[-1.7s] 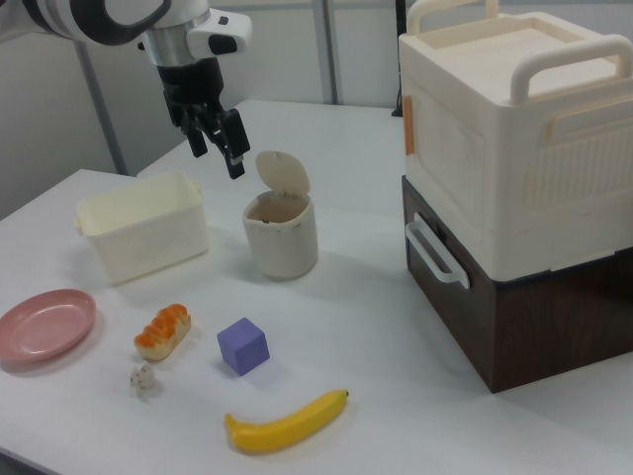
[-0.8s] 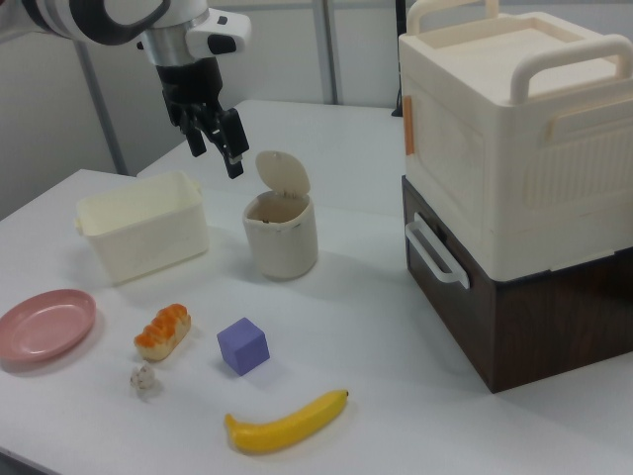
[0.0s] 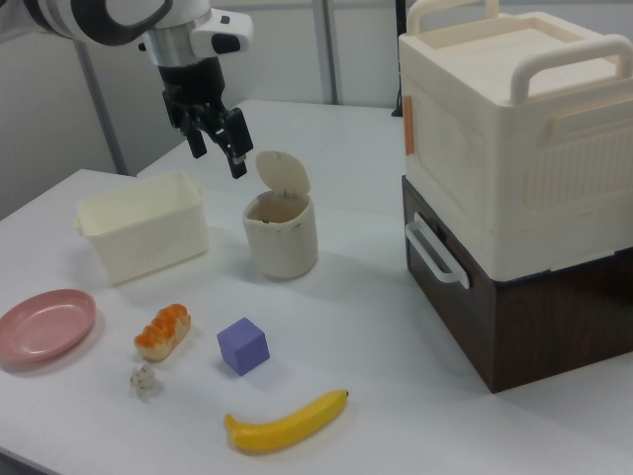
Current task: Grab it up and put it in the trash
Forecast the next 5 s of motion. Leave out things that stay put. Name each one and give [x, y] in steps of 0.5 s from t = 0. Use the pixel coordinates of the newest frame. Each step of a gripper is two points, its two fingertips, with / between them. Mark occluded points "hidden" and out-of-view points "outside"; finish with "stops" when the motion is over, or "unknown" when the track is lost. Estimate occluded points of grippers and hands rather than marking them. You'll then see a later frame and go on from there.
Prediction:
gripper: [240, 174]/[204, 156] [239, 178]/[202, 161] [237, 183]/[198, 167] [220, 212]/[180, 205] [205, 249]/[163, 249] [194, 305]/[149, 313] [186, 307]/[137, 316] [189, 291]/[150, 292] [161, 317]/[120, 321] [161, 338]/[122, 348] [160, 353]/[123, 364]

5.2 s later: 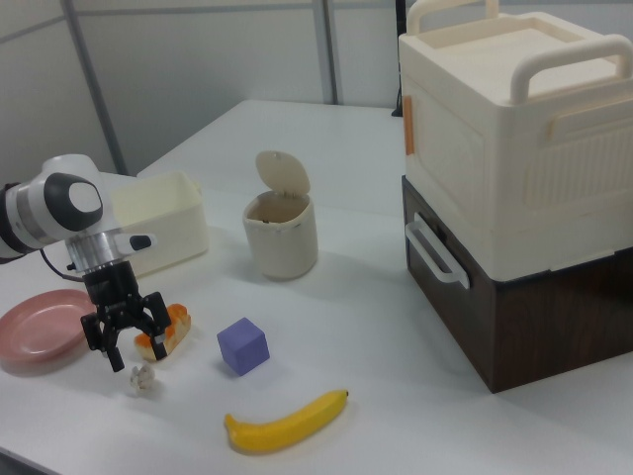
crumpled white paper ball: [142, 378] [142, 378] [146, 377] [153, 375] [159, 373] [159, 373] [165, 356] [180, 314] [195, 272] [219, 240] [251, 216]
gripper: [161, 358]/[122, 369] [158, 375]/[121, 387] [149, 370]/[141, 373] [157, 366]/[134, 374] [172, 356]/[128, 372] [175, 368]/[143, 380] [165, 377]/[155, 380] [162, 378]/[162, 378] [174, 307]/[173, 308] [225, 229]/[225, 229] [265, 204]/[265, 204]

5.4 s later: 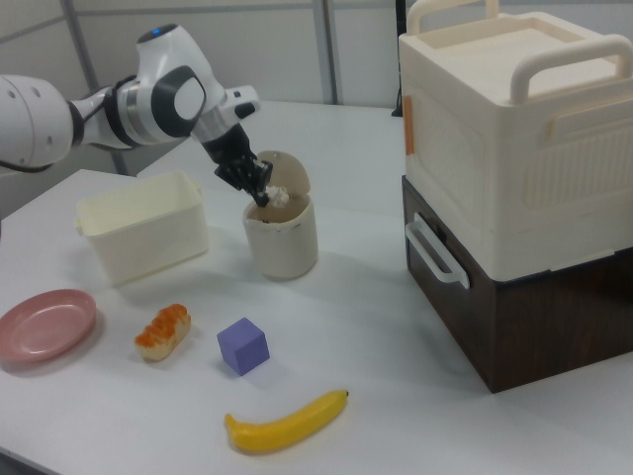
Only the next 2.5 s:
gripper: [265, 204]/[265, 204] [275, 205]/[275, 205] [282, 204]/[264, 200] [273, 172]/[241, 165] [221, 162]/[183, 146] [223, 179]/[182, 160]

